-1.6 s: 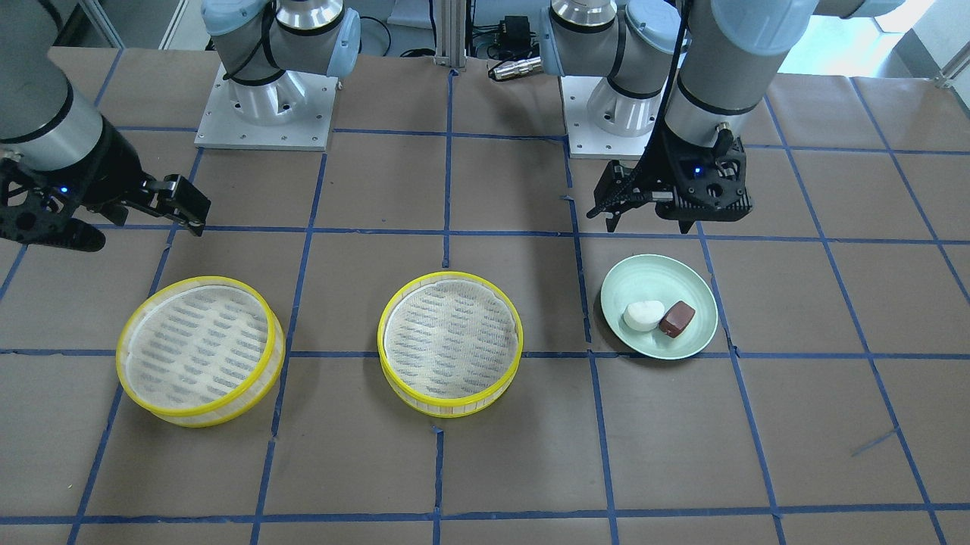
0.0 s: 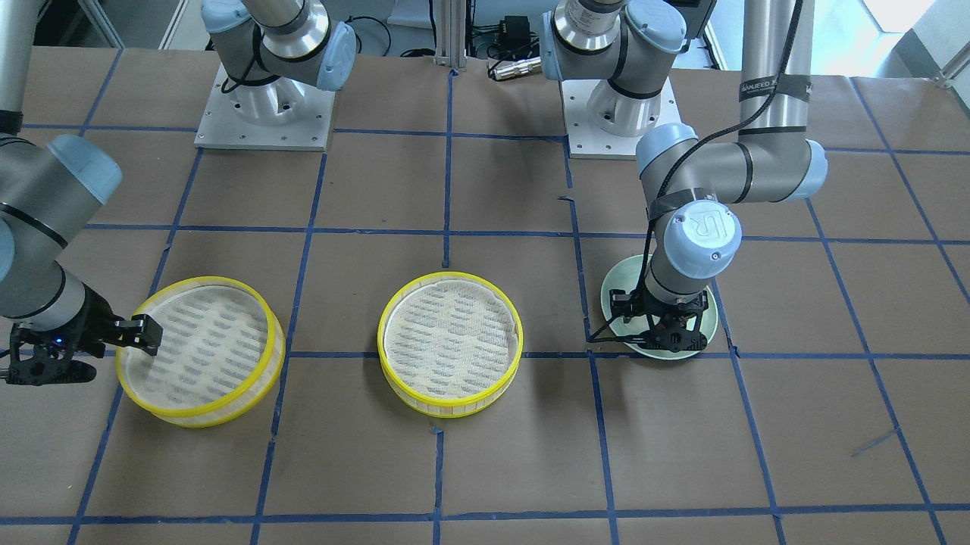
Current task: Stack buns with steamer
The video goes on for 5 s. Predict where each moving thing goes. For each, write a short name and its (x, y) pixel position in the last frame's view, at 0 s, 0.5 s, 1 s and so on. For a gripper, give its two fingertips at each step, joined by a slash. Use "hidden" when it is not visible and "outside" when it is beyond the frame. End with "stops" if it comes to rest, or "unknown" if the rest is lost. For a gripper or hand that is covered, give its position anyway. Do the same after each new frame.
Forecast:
yellow-rimmed steamer tray: (200, 351) (195, 354) (189, 356) (198, 353) (224, 344) (248, 336) (263, 338) (277, 339) (323, 343) (388, 348) (446, 351)
white bun: hidden hidden hidden hidden hidden (608, 321) (555, 336) (501, 351) hidden hidden hidden
robot's left gripper: (662, 318)/(626, 317) (675, 317)/(622, 317) (669, 311)/(617, 311) (653, 312)/(627, 312) (651, 322)/(646, 322) (603, 302)/(598, 302) (496, 319)/(491, 319) (489, 330)/(453, 333) (583, 339)/(523, 339) (687, 327)/(631, 322) (707, 313)/(657, 307)
robot's right gripper: (154, 350)/(105, 353) (129, 355)/(124, 355) (115, 358)/(110, 358) (116, 339)/(111, 340) (171, 333)/(166, 333) (177, 331)/(173, 331) (187, 331)/(182, 331) (202, 330)/(197, 330) (236, 327)/(231, 327) (338, 328)/(333, 327) (380, 329)/(375, 328)

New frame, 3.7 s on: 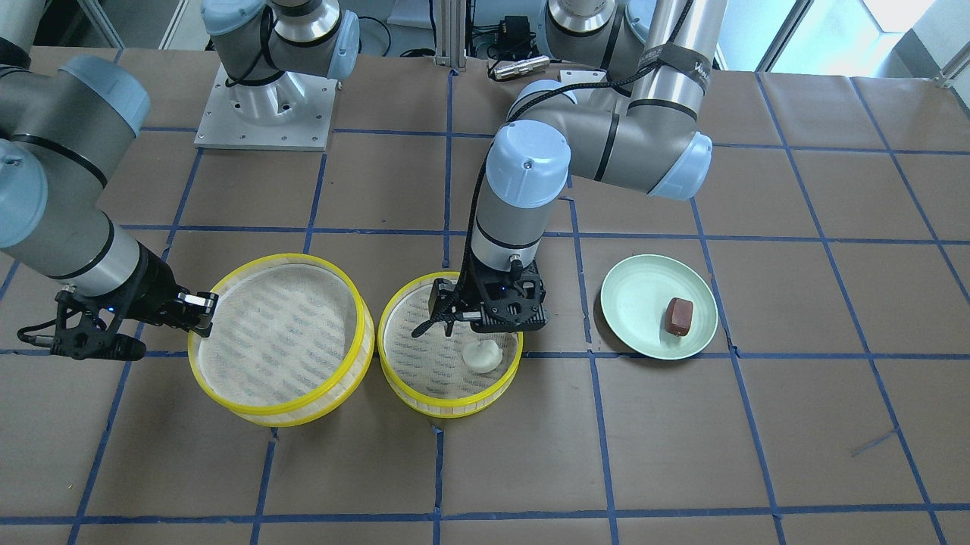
yellow-rimmed steamer tray: (282, 339) (346, 344) (411, 350) (448, 344) (455, 325) stops
brown bun: (679, 318) (679, 318) (679, 318) (679, 320) (679, 326) (680, 318) (679, 306) (652, 307) (622, 308) (591, 309) (544, 315)
robot's left gripper: (506, 329)/(454, 332) (631, 339)/(572, 337) (698, 321)/(644, 315) (707, 310)/(660, 304) (674, 314)/(664, 312) (694, 314)/(690, 313) (675, 297)/(670, 297) (647, 297)/(643, 297) (642, 301)/(637, 301) (591, 298)/(586, 298) (514, 293)/(510, 293)
robot's right gripper: (209, 330)/(204, 329) (265, 326)/(259, 325) (364, 331)/(359, 330) (381, 326)/(376, 325) (385, 312)/(380, 312) (385, 312)/(379, 312) (379, 321)/(374, 321) (378, 320)/(373, 320) (378, 321)/(373, 321) (379, 325)/(345, 323) (305, 266)/(235, 260)

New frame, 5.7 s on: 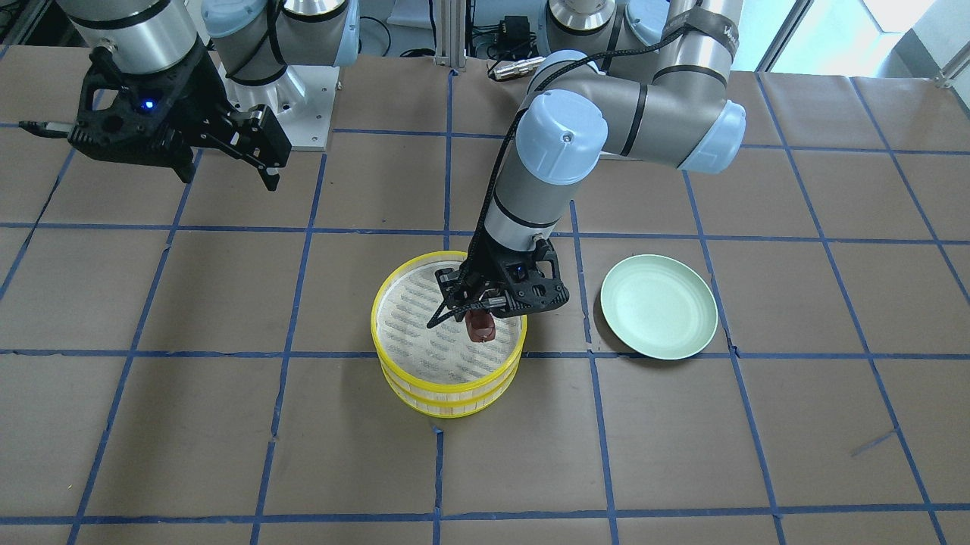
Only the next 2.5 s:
robot's left gripper: (486, 312)/(449, 318) (525, 318)/(465, 321) (647, 270)/(579, 266) (694, 169)/(623, 166) (692, 157)/(621, 155) (686, 156)/(617, 153)

